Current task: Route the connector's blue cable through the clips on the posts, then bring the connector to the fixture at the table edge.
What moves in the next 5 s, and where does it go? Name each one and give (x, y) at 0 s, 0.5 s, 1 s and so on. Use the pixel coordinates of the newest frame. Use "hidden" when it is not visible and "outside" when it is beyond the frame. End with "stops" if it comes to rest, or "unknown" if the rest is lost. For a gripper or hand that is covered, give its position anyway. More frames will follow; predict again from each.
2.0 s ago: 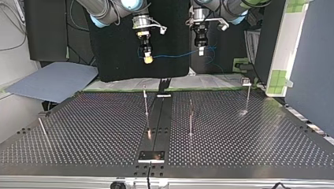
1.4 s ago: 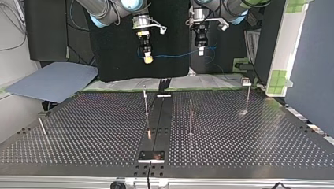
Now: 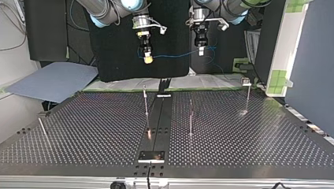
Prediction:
blue cable with connector: (192, 52) (192, 52) (192, 52) (192, 52) (192, 52) (193, 51) (193, 51) (192, 49) (191, 46) (190, 44) (190, 53)
robot's left gripper: (201, 55) (201, 55) (201, 55) (201, 55) (201, 55) (201, 55) (202, 54) (202, 51) (194, 53) (193, 48) (194, 58)
robot's right gripper: (149, 60) (149, 60) (149, 60) (149, 60) (149, 60) (149, 60) (150, 58) (151, 52) (147, 49) (147, 50) (149, 57)

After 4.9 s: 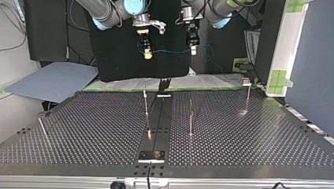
blue cable with connector: (190, 50) (189, 60) (188, 68) (188, 77) (188, 84) (188, 93) (189, 97) (190, 100) (190, 101) (192, 103) (192, 109)
robot's left gripper: (194, 54) (197, 63) (205, 71) (205, 83) (205, 90) (204, 101) (208, 106) (211, 110) (213, 115) (216, 123) (217, 125)
robot's right gripper: (149, 55) (146, 68) (139, 78) (138, 82) (136, 87) (135, 91) (135, 96) (135, 97) (133, 99) (131, 104) (131, 111)

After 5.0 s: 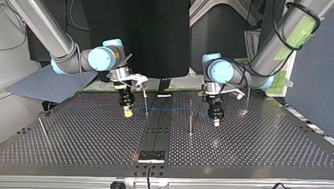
robot's left gripper: (217, 125) (218, 129) (217, 129) (217, 128) (215, 123) (209, 114) (208, 99) (201, 92) (200, 95) (199, 90) (199, 90)
robot's right gripper: (130, 111) (125, 119) (131, 116) stops

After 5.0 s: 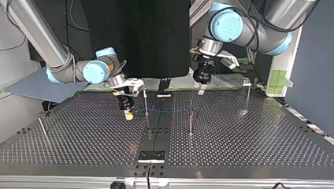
robot's left gripper: (199, 90) (198, 90) (194, 92) (179, 93) (168, 95) (173, 101) (174, 103) (172, 108) (173, 109) (172, 115) (172, 117)

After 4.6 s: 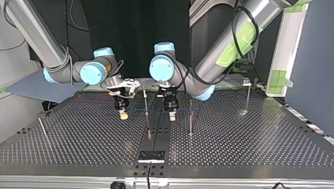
blue cable with connector: (184, 109) (184, 108) (184, 108) (184, 107) (183, 103) (183, 97) (183, 91) (183, 88) (181, 88) (180, 88) (178, 88)
robot's left gripper: (173, 116) (172, 117) (173, 117) (174, 111) (174, 105) (171, 97) (172, 89) (173, 85) (168, 85) (166, 83) (165, 82)
robot's right gripper: (126, 114) (126, 114) (126, 114) (126, 112) (125, 103) (129, 98) (130, 93) (130, 89) (127, 83) (123, 84) (120, 87)

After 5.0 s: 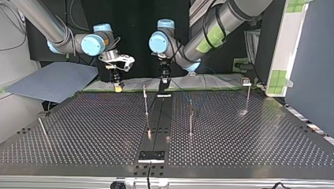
blue cable with connector: (178, 88) (177, 88) (175, 89) (174, 90) (172, 91) (172, 94) (171, 97) (171, 99) (170, 100) stops
robot's left gripper: (165, 82) (164, 84) (161, 87) (159, 89) (159, 90) (160, 92) (159, 100) (158, 102) (157, 105) (157, 106) (159, 109)
robot's right gripper: (120, 87) (120, 87) (117, 87) (114, 89) (110, 90) (111, 89) (110, 90) (108, 93) (111, 94) (112, 98) (111, 102)

